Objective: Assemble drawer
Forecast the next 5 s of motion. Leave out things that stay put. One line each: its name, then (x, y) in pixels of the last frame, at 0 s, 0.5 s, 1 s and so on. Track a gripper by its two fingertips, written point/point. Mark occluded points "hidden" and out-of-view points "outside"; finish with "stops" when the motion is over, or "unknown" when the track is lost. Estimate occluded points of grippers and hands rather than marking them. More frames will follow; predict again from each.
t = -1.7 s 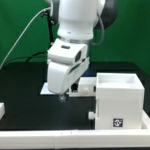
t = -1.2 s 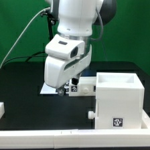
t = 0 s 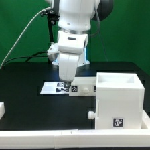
gripper: (67, 86)/(69, 77) (77, 84)/(74, 72) (79, 83)/(70, 72) (83, 82)/(69, 71) (82, 81)/(65, 72) (84, 77)/(65, 71) (83, 77)/(63, 72) (83, 79)/(64, 74) (88, 81)/(69, 76) (87, 81)/(68, 75) (85, 82)/(67, 76)

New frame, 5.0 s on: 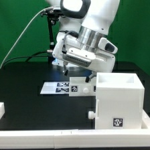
small white drawer tray with knob: (85, 87) (85, 87) (85, 87) (86, 87) (88, 87) (84, 86) (78, 86) (76, 88) (76, 88) (75, 90) (68, 85)
gripper: (85, 82)/(67, 76) (83, 84)/(64, 80) (84, 88)/(65, 87) (82, 90)/(67, 89) (76, 89)/(74, 89) (69, 89)/(68, 89) (69, 83)/(68, 82) (63, 81)/(62, 80) (63, 81)/(62, 80) (61, 82)/(61, 81) (59, 79)/(58, 78)

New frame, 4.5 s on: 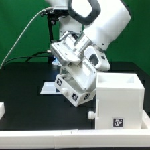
small white drawer tray with knob: (75, 90) (68, 85) (61, 81) (54, 81) (51, 84) (57, 84) (63, 84) (63, 96) (61, 108) (56, 110) (44, 108)
gripper: (61, 82)/(61, 81) (59, 79)/(58, 78) (53, 69)/(53, 68) (47, 67)/(47, 66) (44, 70)/(44, 69) (49, 74)/(49, 73) (53, 78)/(53, 77) (54, 87)/(54, 86) (51, 101)/(51, 100) (49, 103)/(49, 102) (34, 102)/(34, 101)

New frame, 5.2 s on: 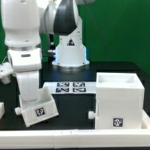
small white drawer tray with knob: (38, 106) (28, 106) (20, 106) (18, 106) (20, 110) (24, 116) (24, 118) (21, 115) (18, 113) (20, 113) (40, 108)
gripper: (28, 100)/(28, 100) (19, 100)/(19, 99) (17, 103)/(17, 102) (15, 102)/(15, 101) (23, 104)/(24, 103) (25, 106)/(25, 105) (23, 111)/(27, 101) (14, 113)/(20, 101) (9, 115)/(15, 106) (11, 113)/(13, 109) (40, 106)/(41, 105)

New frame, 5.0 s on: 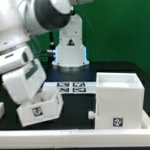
small white drawer tray with knob: (40, 108) (45, 107) (47, 103) (48, 103) (60, 101) (71, 100) (74, 103) (79, 103) (79, 103) (79, 100) (80, 100)
gripper: (40, 106)/(41, 105) (44, 105)/(44, 104) (46, 106)/(46, 105) (50, 104)/(51, 104) (58, 106)/(58, 105) (72, 100)/(73, 99) (73, 101)/(73, 100) (73, 100)/(73, 100) (73, 99)/(73, 98) (73, 95)/(73, 94) (74, 95)/(74, 94)

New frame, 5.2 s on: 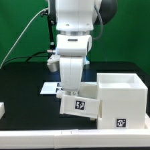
small white drawer tray with knob: (80, 100) (79, 100) (79, 101) (79, 102) (78, 102) (78, 102) (75, 102) (77, 103) (70, 103) (64, 102) (66, 100)
gripper: (74, 95)/(74, 94) (74, 96)/(74, 96) (74, 95)/(74, 95) (73, 95)/(73, 95) (73, 96)/(73, 95) (72, 95)/(72, 95) (70, 94)/(70, 94) (72, 97)/(73, 96) (69, 98)/(69, 98) (60, 99)/(60, 99) (69, 95)/(69, 94)

